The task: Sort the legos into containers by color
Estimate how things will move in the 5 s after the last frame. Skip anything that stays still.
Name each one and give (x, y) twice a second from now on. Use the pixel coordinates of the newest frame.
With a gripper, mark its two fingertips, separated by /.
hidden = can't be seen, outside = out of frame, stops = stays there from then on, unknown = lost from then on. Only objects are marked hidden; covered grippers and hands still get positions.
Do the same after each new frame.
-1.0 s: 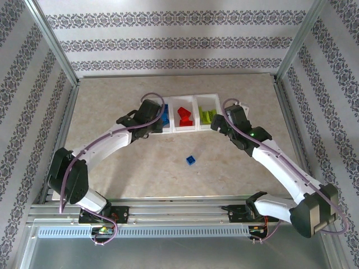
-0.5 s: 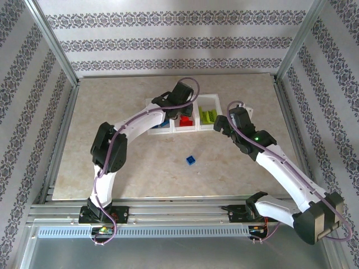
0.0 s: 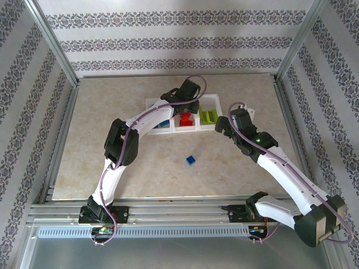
robot's left gripper: (191, 105)/(194, 106) (189, 109)/(193, 110) (186, 110)/(194, 111) (175, 115)/(188, 117) (175, 145)/(193, 154) (179, 151)/(196, 162) (181, 153)/(196, 162) (184, 157)/(193, 163) (186, 158)/(191, 161) (174, 143)/(179, 146) (152, 113)/(158, 114)

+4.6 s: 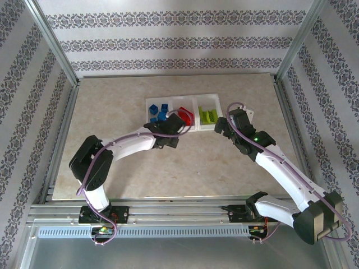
robot's left gripper: (168, 137)/(173, 139) (151, 108)/(157, 108) (152, 103)/(159, 103) (149, 104)/(158, 105) (128, 109)/(149, 109) (96, 130)/(117, 125) (89, 136)/(110, 130) (97, 129)/(117, 127) (103, 130)/(122, 128) (109, 123)/(127, 124) (109, 123)/(128, 124)
robot's right gripper: (222, 123)/(242, 130) (223, 124)/(243, 131) (223, 124)/(244, 131) (223, 124)/(244, 131) (227, 125)/(247, 133) (240, 126)/(260, 135) (243, 124)/(264, 131) (241, 121)/(262, 125) (237, 123)/(257, 125) (236, 123)/(255, 124) (232, 121)/(252, 122)

